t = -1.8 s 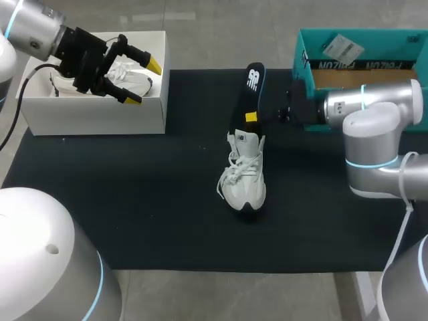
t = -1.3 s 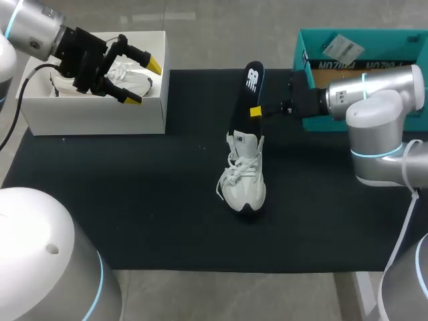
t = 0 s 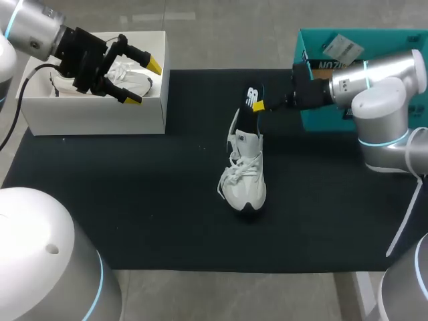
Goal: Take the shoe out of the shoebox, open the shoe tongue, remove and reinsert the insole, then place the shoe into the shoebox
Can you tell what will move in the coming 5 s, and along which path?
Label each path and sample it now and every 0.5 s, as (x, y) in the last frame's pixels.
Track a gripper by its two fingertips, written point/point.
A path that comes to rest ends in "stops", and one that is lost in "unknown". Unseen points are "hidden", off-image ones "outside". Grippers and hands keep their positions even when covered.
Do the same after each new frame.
black insole: (247, 134) (246, 143) (245, 149) (244, 151) (244, 157) stops
robot's right gripper: (253, 109)/(258, 110) (250, 120)/(250, 120) (244, 133)/(245, 134) (244, 119)/(247, 120) (241, 131)/(242, 131) (240, 136)/(241, 136) (240, 129)/(244, 130) (239, 133)/(240, 133) (238, 137)/(238, 137) (232, 130)/(240, 133) (229, 122)/(242, 125)

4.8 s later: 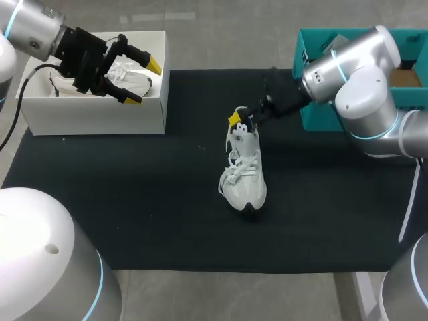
robot's right gripper: (231, 124)/(243, 127) (231, 119)/(244, 122) (233, 120)/(248, 122) (228, 120)/(243, 122) (234, 121)/(239, 121) (238, 128)/(239, 128) (236, 127)/(240, 128) (231, 120)/(248, 123) (237, 112)/(252, 116) (245, 115)/(245, 115) (246, 119)/(246, 119)

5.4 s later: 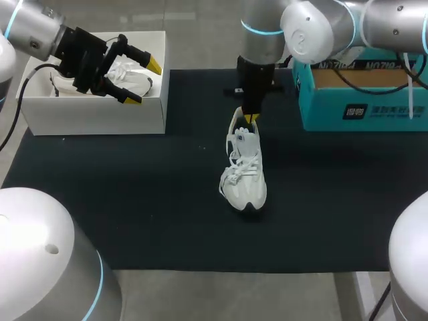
robot's right gripper: (248, 121)/(249, 121) (252, 130)/(253, 130) (246, 133)/(247, 133) (240, 140)/(240, 140) (244, 133)/(244, 133) (246, 148)/(246, 148) (236, 140)/(236, 140) (244, 131)/(244, 131) (241, 141)/(241, 141) (240, 138)/(240, 138) (241, 153)/(241, 153)

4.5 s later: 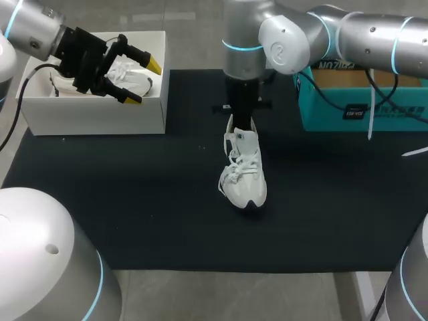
robot's right gripper: (240, 138)/(240, 138) (241, 153)/(241, 153) (239, 144)/(239, 144) (242, 134)/(242, 134) (242, 134)/(242, 134) (242, 134)/(242, 134) (242, 134)/(242, 134) (242, 138)/(242, 138) (235, 142)/(244, 142) (225, 141)/(256, 142) (225, 141)/(257, 141)

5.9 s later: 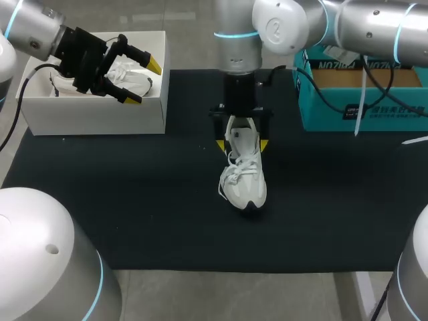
robot's right gripper: (225, 151)/(259, 151) (236, 154)/(248, 155) (249, 148)/(249, 148) (248, 146)/(248, 146) (245, 142)/(245, 142) (237, 129)/(237, 129) (243, 114)/(243, 114) (241, 107)/(242, 100) (240, 111)/(242, 86) (245, 112)/(249, 86) (233, 144)/(240, 115)

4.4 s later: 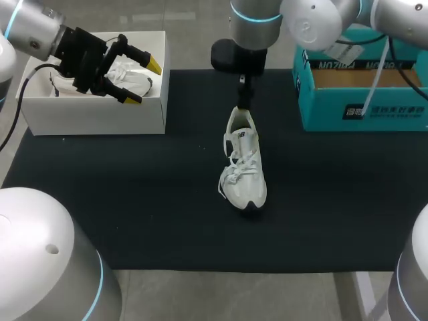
white sneaker: (243, 161) (243, 161) (243, 161) (243, 161) (243, 161) (243, 161) (243, 161) (243, 160) (244, 152) (244, 138) (248, 124)
robot's right gripper: (244, 110)/(247, 84) (234, 139)/(242, 112) (240, 129)/(245, 100) (243, 116)/(247, 89) (240, 117)/(242, 92) (239, 117)/(241, 93) (245, 122)/(245, 98) (243, 125)/(244, 112) (243, 123)/(243, 120) (239, 99)/(239, 95) (240, 85)/(240, 81)

